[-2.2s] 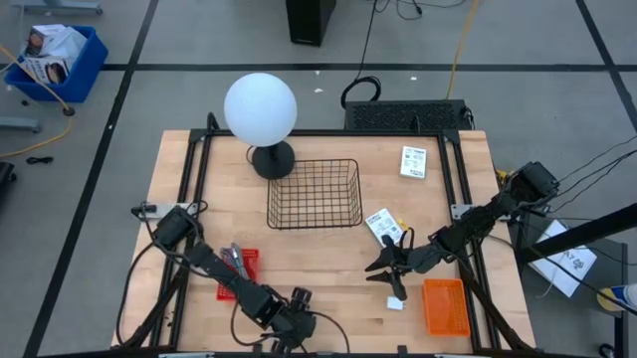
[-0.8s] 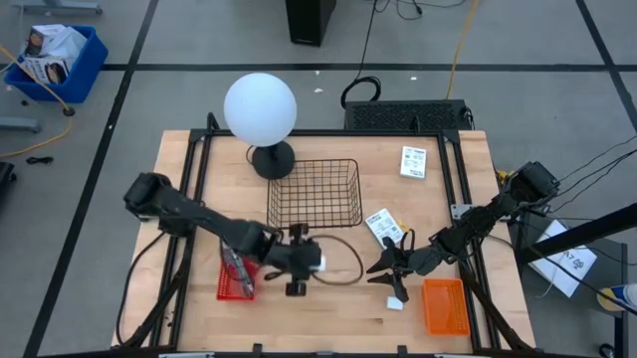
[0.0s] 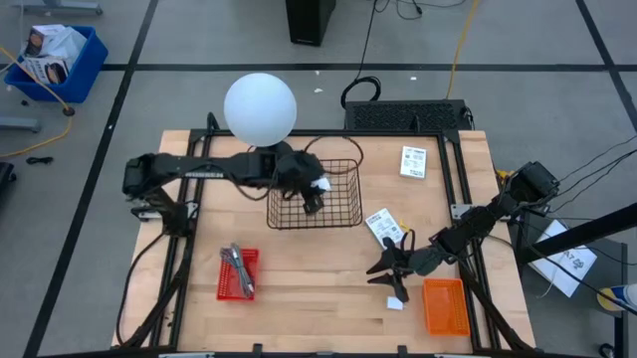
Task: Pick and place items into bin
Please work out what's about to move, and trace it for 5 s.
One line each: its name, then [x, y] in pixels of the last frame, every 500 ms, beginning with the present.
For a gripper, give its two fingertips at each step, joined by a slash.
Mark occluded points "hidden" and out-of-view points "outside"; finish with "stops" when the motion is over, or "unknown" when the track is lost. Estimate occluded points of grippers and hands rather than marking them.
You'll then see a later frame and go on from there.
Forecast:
white charger cube: [321, 184] hidden hidden hidden hidden [325, 206] stops
robot's left gripper: [320, 179]/[325, 190] [323, 194]/[328, 204] [322, 201]/[326, 211] [322, 196]/[326, 207] [324, 190]/[328, 202] [329, 204]/[330, 219] [319, 283]/[313, 302] [303, 301]/[298, 320] [301, 313]/[295, 332] stops
robot's right gripper: [367, 282]/[366, 275] [369, 285]/[367, 278] [369, 285]/[367, 278] [369, 285]/[367, 278] [368, 285]/[367, 278] [366, 286]/[364, 279] [364, 300]/[361, 292] [377, 305]/[377, 291] [392, 307]/[394, 293] [394, 311]/[395, 297] [394, 314]/[395, 300]

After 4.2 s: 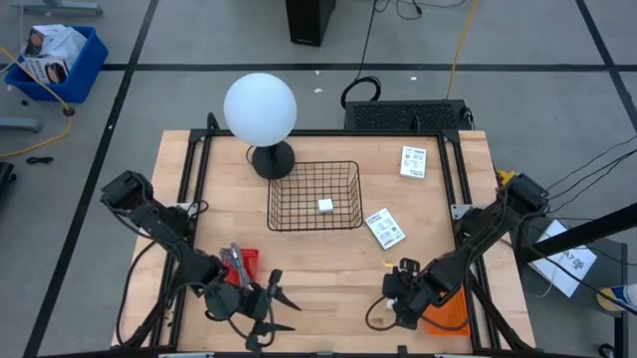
white charger cube: [395, 303] hidden hidden hidden [349, 275] [335, 240] [327, 195] [322, 187] hidden hidden hidden
robot's right gripper: [393, 307]/[395, 292] [395, 313]/[396, 299] [394, 311]/[394, 301] [380, 305]/[380, 295] [359, 297]/[358, 287] [334, 243]/[336, 232] [324, 194]/[327, 185] [319, 191]/[323, 183] [323, 197]/[326, 190] [323, 201]/[326, 193] [335, 201]/[338, 193]

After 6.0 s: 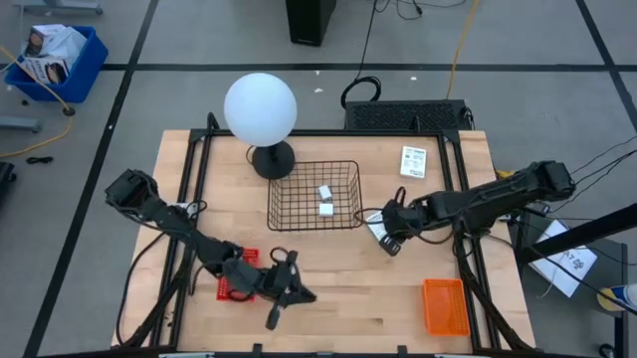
flat white printed box: [385, 229] [381, 243] [376, 257] [371, 271] [360, 278] [359, 278] [360, 278] [360, 279] [359, 281] [354, 286] [352, 288]
robot's left gripper: [319, 297]/[318, 300] [323, 290]/[322, 291] [322, 290]/[322, 293] [320, 291]/[320, 291] [316, 293]/[316, 294] [324, 292]/[324, 292] [340, 291]/[340, 292] [346, 290]/[346, 290] [343, 289]/[343, 289] [341, 293]/[341, 293] [340, 293]/[340, 294]
robot's right gripper: [388, 233]/[388, 233] [390, 229]/[390, 229] [387, 253]/[387, 253] [379, 277]/[379, 277] [361, 288]/[361, 288] [366, 283]/[366, 283] [382, 267]/[382, 267] [381, 270]/[381, 270] [368, 280]/[368, 280] [360, 282]/[360, 282] [361, 289]/[361, 289]

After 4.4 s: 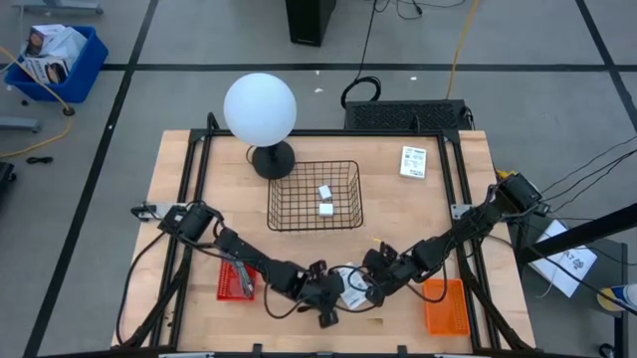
flat white printed box: [354, 285] [352, 288] [350, 290] [352, 289] [361, 285] [364, 283] [367, 283] [369, 284] [367, 286] [360, 289] [356, 294]
robot's left gripper: [341, 293]/[341, 293] [340, 293]/[340, 294] [340, 294]/[340, 295] [344, 292]/[345, 294] [349, 293]/[350, 296] [350, 281]/[351, 284] [350, 282]/[351, 285] [354, 285]/[355, 287] [356, 283]/[357, 285] [347, 288]/[348, 290] [345, 296]/[345, 298]
robot's right gripper: [361, 281]/[361, 281] [361, 288]/[361, 288] [358, 291]/[358, 291] [349, 290]/[349, 290] [357, 285]/[357, 285] [370, 273]/[370, 273] [373, 278]/[373, 278] [383, 279]/[383, 279] [381, 282]/[381, 282] [368, 281]/[368, 281] [363, 286]/[363, 286]

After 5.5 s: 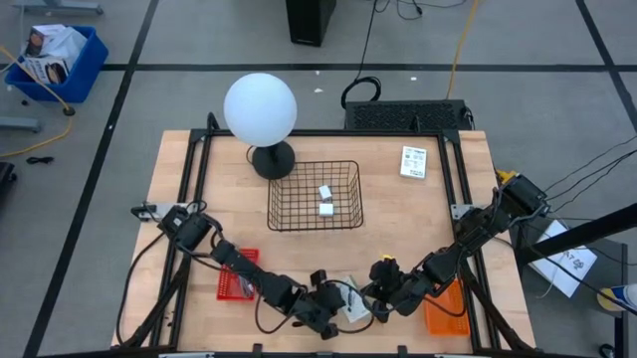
flat white printed box: [352, 299] [357, 299] [361, 298] [364, 297] [362, 298] [357, 300] [351, 303] [348, 304] [346, 306] stops
robot's right gripper: [360, 294]/[360, 294] [359, 298]/[359, 298] [358, 297]/[358, 297] [373, 289]/[373, 289] [373, 295]/[373, 295] [363, 295]/[363, 295] [360, 298]/[360, 298] [357, 298]/[357, 298] [353, 301]/[353, 301] [347, 305]/[347, 305] [344, 304]/[344, 304]

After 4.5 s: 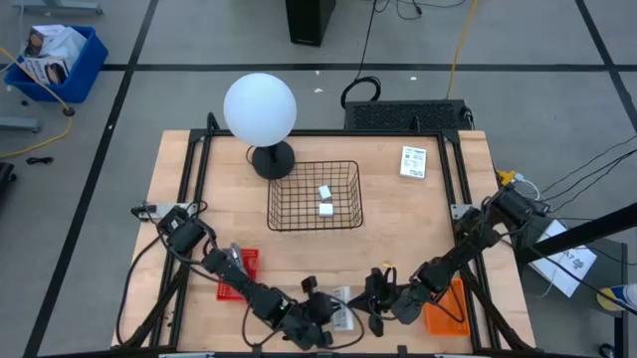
robot's left gripper: [342, 302]/[343, 304] [342, 300]/[343, 303] [342, 300]/[343, 303] [336, 296]/[337, 299] [324, 288]/[325, 290] [300, 299]/[299, 302] [296, 290]/[296, 292] stops
robot's right gripper: [347, 305]/[347, 305] [344, 304]/[344, 304] [344, 304]/[344, 304] [344, 304]/[344, 304] [344, 304]/[344, 304] [345, 306]/[345, 306] [344, 310]/[344, 310] [344, 321]/[344, 321] [349, 331]/[343, 321] [347, 311]/[339, 297] [347, 311]/[338, 298]

